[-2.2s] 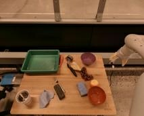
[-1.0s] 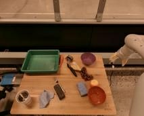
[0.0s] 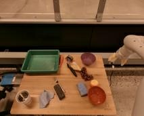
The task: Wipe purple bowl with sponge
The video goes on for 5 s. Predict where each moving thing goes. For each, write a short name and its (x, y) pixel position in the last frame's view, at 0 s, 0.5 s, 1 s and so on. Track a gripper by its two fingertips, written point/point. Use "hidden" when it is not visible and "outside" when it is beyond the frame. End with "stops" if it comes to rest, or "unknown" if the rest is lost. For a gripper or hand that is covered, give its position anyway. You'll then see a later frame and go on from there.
blue sponge: (82, 89) (82, 89) (82, 89) (82, 89) (82, 89) (82, 89) (82, 89) (82, 89) (82, 90) (82, 88) (84, 80)
robot's right gripper: (110, 60)/(123, 64) (105, 64)/(117, 66) (91, 77)/(102, 72) (82, 87)/(91, 78) (80, 89)/(89, 80) (78, 91)/(87, 83) (78, 92)/(86, 84) (78, 94)/(86, 86) (81, 92)/(84, 89) (82, 89)/(84, 88) (84, 80)/(86, 79)

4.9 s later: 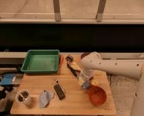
blue sponge: (83, 82) (88, 70) (94, 63) (92, 61) (91, 60) (89, 55) (87, 54) (88, 54) (90, 53) (92, 54) (93, 55)
robot's right gripper: (83, 83)/(85, 82) (88, 71)/(90, 70) (93, 63)/(95, 63) (94, 64)/(95, 63) (93, 62)/(95, 61) (89, 56)/(90, 55) (87, 54)/(89, 54) (88, 57)/(89, 56) (91, 55)/(93, 55) (91, 53)/(93, 52) (92, 55)/(94, 54)

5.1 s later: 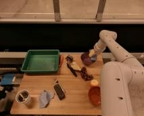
blue sponge: (93, 55) (92, 56) (90, 54) (87, 54) (85, 54) (88, 54) (89, 54) (89, 54) (86, 54) (82, 53) (85, 53)
robot's right gripper: (93, 56)/(95, 56) (92, 57)/(94, 57) (90, 55)/(92, 54) (87, 54)/(89, 53) (84, 55)/(86, 55) (88, 57)/(89, 56) (90, 54)/(91, 54) (90, 54)/(91, 54) (83, 54)/(85, 54) (82, 54)/(83, 53) (85, 54)/(86, 53)

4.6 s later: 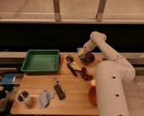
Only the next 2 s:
blue sponge: (81, 53) (85, 53) (87, 53) (86, 51) (83, 53)
robot's right gripper: (81, 54)/(83, 53) (85, 54)/(87, 53) (87, 53)/(89, 53) (86, 52)/(87, 52) (83, 53)/(84, 53)

